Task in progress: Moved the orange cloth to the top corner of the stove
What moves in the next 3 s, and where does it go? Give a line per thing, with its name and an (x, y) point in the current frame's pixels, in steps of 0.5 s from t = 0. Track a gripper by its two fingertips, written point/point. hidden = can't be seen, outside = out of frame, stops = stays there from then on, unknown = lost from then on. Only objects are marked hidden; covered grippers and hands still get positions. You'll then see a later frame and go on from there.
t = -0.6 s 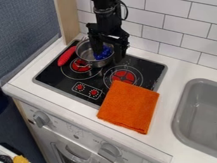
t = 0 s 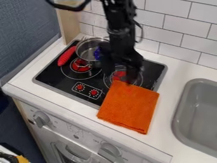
orange cloth: (129, 106) (129, 106) (129, 106) (140, 78) (145, 68) (144, 65) (144, 63)
black gripper: (108, 75)/(131, 83) (115, 88)/(138, 97) (122, 101)/(145, 112) (136, 74)/(158, 82) (141, 65)/(162, 73) (140, 52)/(162, 59) (140, 44)/(162, 51)

